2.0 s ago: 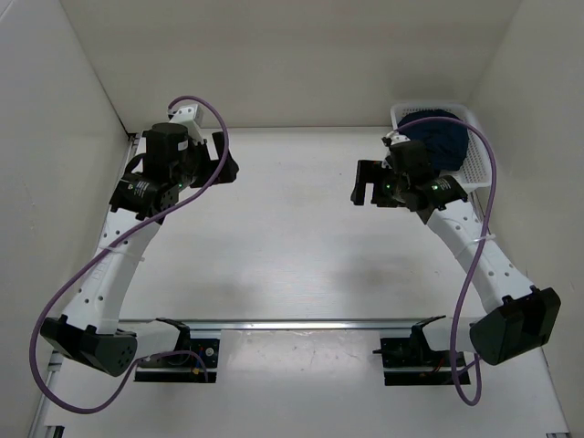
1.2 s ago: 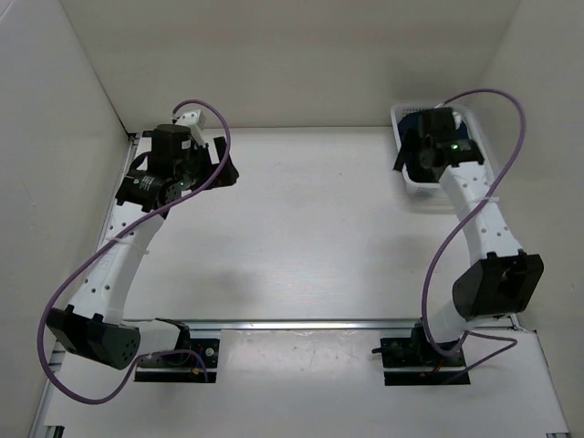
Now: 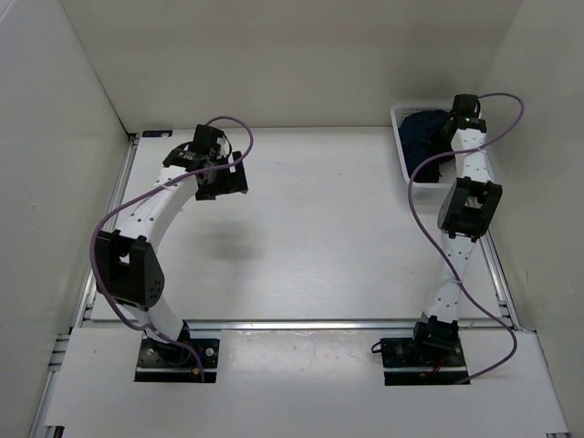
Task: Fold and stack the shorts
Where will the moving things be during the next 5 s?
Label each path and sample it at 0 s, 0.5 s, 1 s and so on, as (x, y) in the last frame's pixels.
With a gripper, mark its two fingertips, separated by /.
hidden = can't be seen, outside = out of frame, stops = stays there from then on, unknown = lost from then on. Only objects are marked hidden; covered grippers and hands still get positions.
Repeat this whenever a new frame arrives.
navy blue shorts: (430, 143) (413, 85) (290, 218) (285, 229) (285, 229) (285, 229) (287, 211) (305, 189) (308, 195) (312, 203) (313, 207)
robot's left gripper: (216, 197)/(244, 190) (182, 189)/(206, 173) (168, 191)/(190, 173) (193, 234)/(212, 217) (182, 245)/(202, 225) (193, 237)/(206, 225) (198, 186)/(198, 186) (196, 199)/(215, 184) (232, 191)/(250, 180) (242, 188)/(258, 180) (259, 191)/(277, 182)
robot's right gripper: (430, 147)/(432, 148) (401, 45)/(404, 45) (324, 162)/(348, 162) (351, 211)/(366, 213) (318, 189)/(344, 187) (313, 187)/(320, 186) (322, 148)/(322, 148) (334, 133)/(334, 133) (350, 197)/(350, 197) (354, 224)/(354, 224) (354, 225)/(354, 225)

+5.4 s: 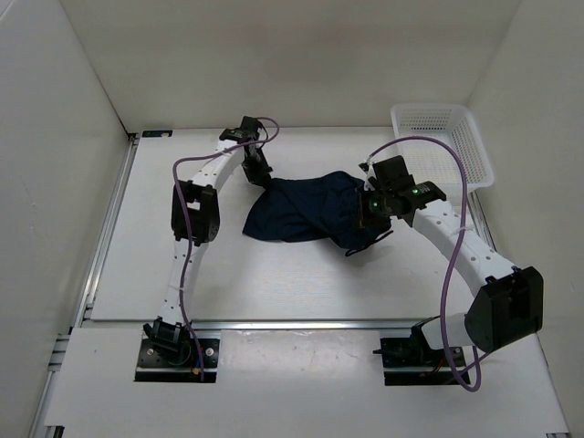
navy blue shorts: (315, 210) (301, 175) (295, 157) (295, 235) (295, 235) (293, 233) stops
robot's left gripper: (270, 187)/(270, 187) (237, 151)/(237, 151) (182, 134)/(183, 133) (191, 243)/(199, 235) (200, 269)/(219, 253) (215, 265)/(215, 265) (214, 249)/(214, 249) (202, 268)/(216, 259) (211, 267)/(211, 267) (201, 271)/(215, 263) (205, 258)/(205, 258)
robot's right gripper: (354, 225)/(354, 225) (348, 176)/(348, 176) (369, 159)/(369, 159) (389, 251)/(390, 251) (352, 273)/(367, 282) (362, 279)/(372, 283) (361, 250)/(361, 250) (366, 259)/(366, 259) stops

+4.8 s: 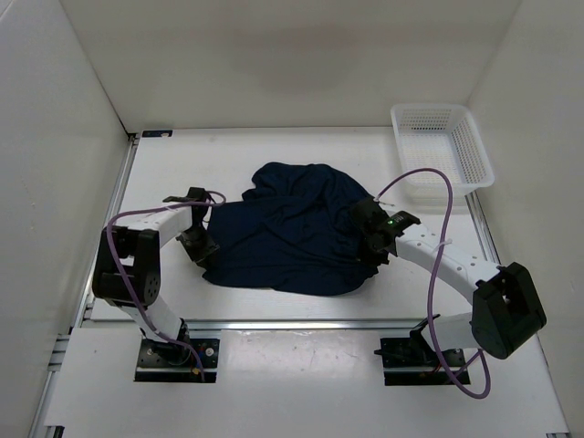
navy blue shorts: (292, 231) (292, 230) (290, 207) (286, 151) (291, 190) (295, 223) (295, 222) (296, 219) (308, 204) (292, 194) (269, 250)
robot's left gripper: (209, 268)/(210, 267) (204, 250)/(204, 250) (204, 252)/(204, 252) (177, 120)/(177, 120) (194, 262)/(208, 250) (196, 273)/(214, 256) (206, 283)/(218, 272) (213, 267)/(213, 267) (203, 208)/(203, 208) (157, 163)/(157, 163) (112, 175)/(112, 175)
robot's right gripper: (365, 262)/(365, 262) (364, 259)/(364, 259) (368, 259)/(368, 259) (383, 119)/(383, 119) (379, 251)/(409, 260) (359, 267)/(378, 281) (358, 263)/(369, 278) (366, 262)/(366, 262) (387, 231)/(388, 231) (409, 188)/(409, 188) (431, 204)/(432, 204)

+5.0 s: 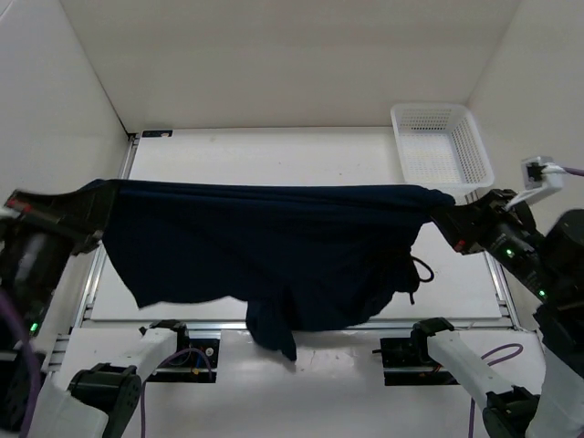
navy blue shorts: (268, 251) (302, 236) (307, 237) (307, 237) (307, 237) (300, 244) (293, 252) (293, 252) (291, 251) (290, 242) (291, 221)
robot's left gripper: (112, 174)/(112, 174) (176, 137)/(193, 125) (175, 169)/(194, 158) (216, 190)/(239, 182) (230, 213)/(238, 211) (217, 225)/(217, 225) (197, 222)/(219, 211) (204, 195)/(228, 186) (222, 189)/(222, 189) (199, 182)/(199, 182) (207, 153)/(208, 153)
robot's right gripper: (431, 204)/(432, 204) (362, 162)/(385, 168) (366, 177)/(394, 184) (372, 228)/(388, 233) (362, 230)/(387, 237) (373, 244)/(373, 244) (367, 251)/(394, 259) (346, 181)/(366, 185) (351, 188)/(351, 188) (355, 181)/(355, 181) (357, 147)/(362, 149)

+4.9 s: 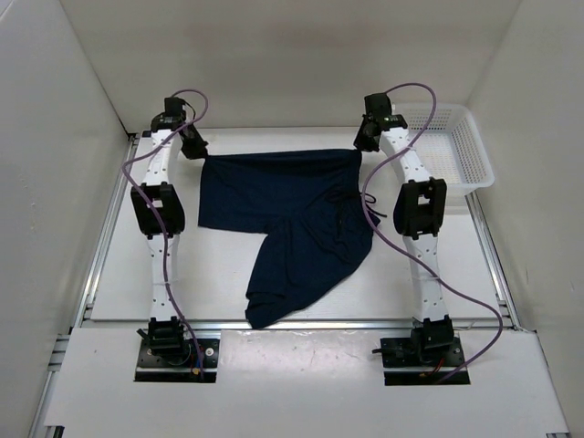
robot's left gripper: (206, 156)/(206, 156) (190, 153)/(209, 138) (202, 179)/(220, 171) (255, 274)/(277, 275) (265, 290)/(278, 291) (263, 283)/(275, 284) (261, 283)/(268, 283) (258, 274)/(258, 274) (226, 241)/(226, 241) (243, 273)/(262, 275) (249, 280)/(260, 281)
robot's right gripper: (360, 149)/(360, 149) (343, 132)/(365, 142) (351, 159)/(355, 160) (365, 260)/(373, 262) stops

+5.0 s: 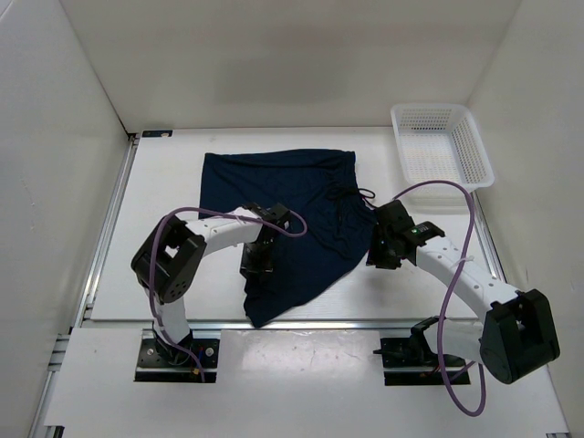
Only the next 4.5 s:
navy blue shorts: (292, 220) (292, 220) (292, 220) (290, 221) (289, 222) (289, 222) (288, 223) (283, 223) (279, 217) (278, 216)
robot's left gripper: (249, 280)/(260, 281) (254, 262)/(262, 263) (252, 280)/(266, 282) (259, 282)/(261, 282) (255, 277)/(255, 277) (255, 275)/(255, 275) (233, 254)/(233, 254) (214, 239)/(214, 239) (196, 219)/(218, 212) (211, 280)/(237, 268)
robot's right gripper: (368, 263)/(375, 264) (367, 264)/(375, 265) (367, 264)/(375, 265) (367, 263)/(375, 265) (367, 263)/(375, 265) (367, 263)/(375, 265) (367, 263)/(375, 265) (362, 260)/(381, 265) (361, 259)/(384, 265) (360, 224)/(379, 231)

